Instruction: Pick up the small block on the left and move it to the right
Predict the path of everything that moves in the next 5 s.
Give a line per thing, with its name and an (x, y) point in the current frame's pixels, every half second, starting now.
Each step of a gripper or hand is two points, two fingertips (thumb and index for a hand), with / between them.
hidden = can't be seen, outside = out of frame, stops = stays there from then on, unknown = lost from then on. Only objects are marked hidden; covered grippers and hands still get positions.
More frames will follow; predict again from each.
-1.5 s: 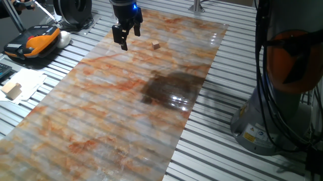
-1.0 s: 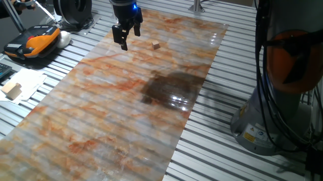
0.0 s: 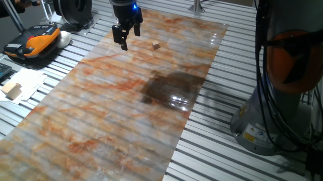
gripper: (125, 49)/(137, 36) (126, 47)/(136, 38) (129, 46)/(134, 42) (131, 44)/(131, 44) (131, 45)/(131, 45) (131, 44)/(131, 44) (132, 44)/(132, 44) (134, 40)/(134, 40) (138, 34)/(138, 34) (142, 28)/(142, 28) (144, 27)/(144, 27)

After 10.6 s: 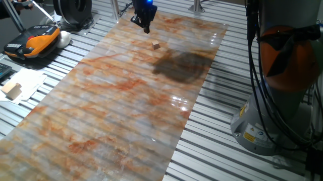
human hand: (30, 2)/(33, 6) (30, 2)/(33, 6) (30, 2)/(33, 6) (32, 1)/(35, 5) (34, 1)/(37, 5) (37, 1)/(40, 4) (39, 1)/(42, 4) (40, 1)/(43, 4) (41, 1)/(44, 5) stops
gripper: (147, 32)/(147, 32) (147, 32)/(147, 32) (147, 32)/(147, 32) (149, 29)/(149, 29) (153, 26)/(154, 25) (156, 26)/(158, 25) (158, 26)/(159, 24) (157, 26)/(161, 24) (158, 27)/(163, 25) stops

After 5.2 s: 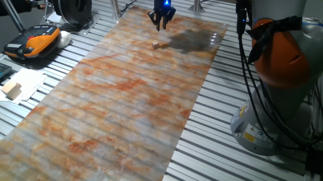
human hand: (42, 2)/(45, 7) (43, 3)/(45, 8) (42, 4)/(44, 9) (41, 5)/(44, 10) (41, 6)/(43, 11) (41, 7)/(43, 12) (41, 8)/(43, 13) stops
gripper: (158, 30)/(164, 28) (158, 31)/(163, 30) (155, 32)/(161, 30) (153, 34)/(159, 33) (152, 36)/(159, 34) (151, 38)/(159, 36) (150, 40)/(159, 37) (150, 41)/(159, 39) stops

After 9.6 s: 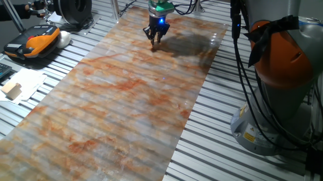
small wooden block: (156, 45) (156, 45) (156, 45) (156, 45) (156, 45) (156, 45) (156, 43) (156, 41) (155, 36) stops
human hand: (44, 10)/(45, 16) (44, 10)/(45, 16) (44, 10)/(45, 16) (44, 10)/(45, 16) (44, 10)/(45, 15) (44, 10)/(45, 15) (43, 8)/(44, 13) (41, 6)/(43, 11) (39, 4)/(42, 9) stops
gripper: (153, 43)/(158, 42) (153, 43)/(158, 42) (151, 43)/(160, 41) (152, 43)/(159, 41) (153, 43)/(158, 42) (153, 43)/(158, 42) (153, 41)/(158, 40) (152, 39)/(157, 38) (153, 35)/(158, 34) stops

